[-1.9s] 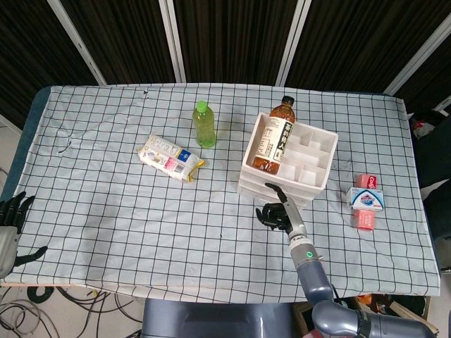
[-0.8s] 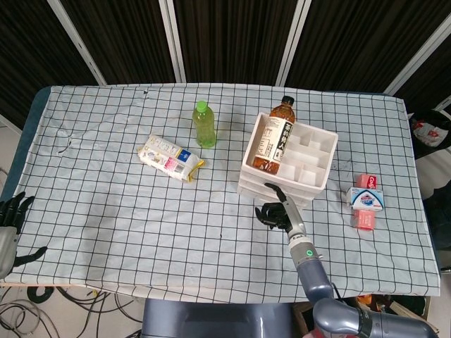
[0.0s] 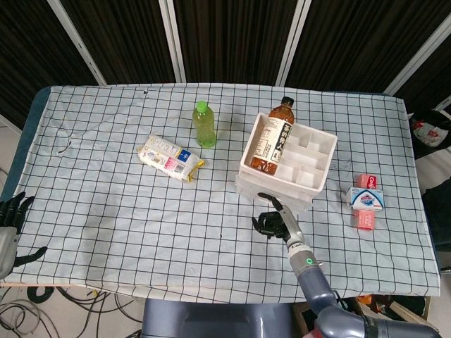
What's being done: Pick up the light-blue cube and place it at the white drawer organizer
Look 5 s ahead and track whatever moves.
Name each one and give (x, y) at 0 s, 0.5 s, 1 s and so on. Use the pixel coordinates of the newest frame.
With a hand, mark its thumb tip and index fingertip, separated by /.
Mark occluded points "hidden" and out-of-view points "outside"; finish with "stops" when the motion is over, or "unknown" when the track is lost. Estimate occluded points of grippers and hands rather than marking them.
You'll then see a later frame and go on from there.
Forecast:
translucent white drawer: (281, 177) (281, 177) (281, 177) (282, 176) (283, 171) (283, 171) (283, 171) (280, 182) (279, 187) stops
right robot hand: (252, 218)/(259, 194) (249, 231)/(260, 199) (262, 247)/(266, 209) (277, 231)/(280, 197) (275, 231)/(280, 191) (277, 230)/(283, 191) (278, 227)/(285, 189) (276, 226)/(276, 205) (274, 232)/(279, 193) (297, 240)/(304, 195) (339, 255)/(346, 210)

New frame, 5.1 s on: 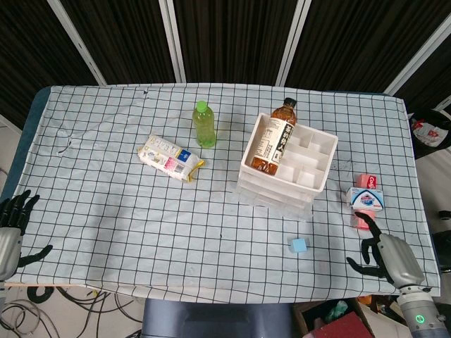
light-blue cube: (299, 245) (299, 245) (299, 245) (299, 245) (299, 245) (297, 250) (292, 251) (293, 233) (303, 199) (302, 192) (300, 193)
right robot hand: (347, 258)/(355, 213) (316, 274)/(316, 241) (294, 263)/(293, 233) (300, 257)/(300, 234) (299, 256)/(299, 236) (297, 258)/(298, 242) (292, 259)/(292, 243) (293, 242)/(294, 224) (302, 208)/(305, 190) (300, 200)/(304, 184) (298, 201)/(301, 185)

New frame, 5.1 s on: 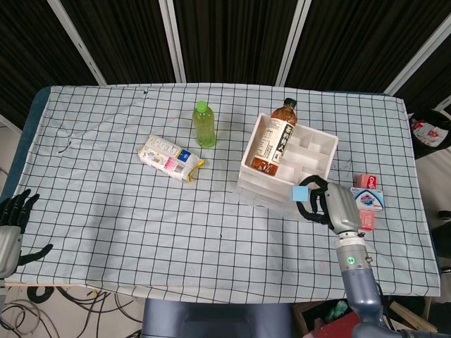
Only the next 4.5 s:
light-blue cube: (300, 194) (297, 199) (296, 202) (296, 206) (296, 206) (296, 206) (299, 200) (302, 193) hidden hidden
translucent white drawer: (278, 188) (278, 188) (278, 188) (278, 188) (278, 188) (278, 188) (280, 182) (283, 173) stops
right robot hand: (297, 202)/(300, 185) (295, 207)/(297, 191) (294, 209)/(296, 188) (291, 226)/(296, 214) (276, 239)/(281, 238) (254, 239)/(259, 238) (249, 222)/(254, 222) (256, 209)/(261, 211) (266, 211)/(272, 213) (312, 237)/(315, 231)

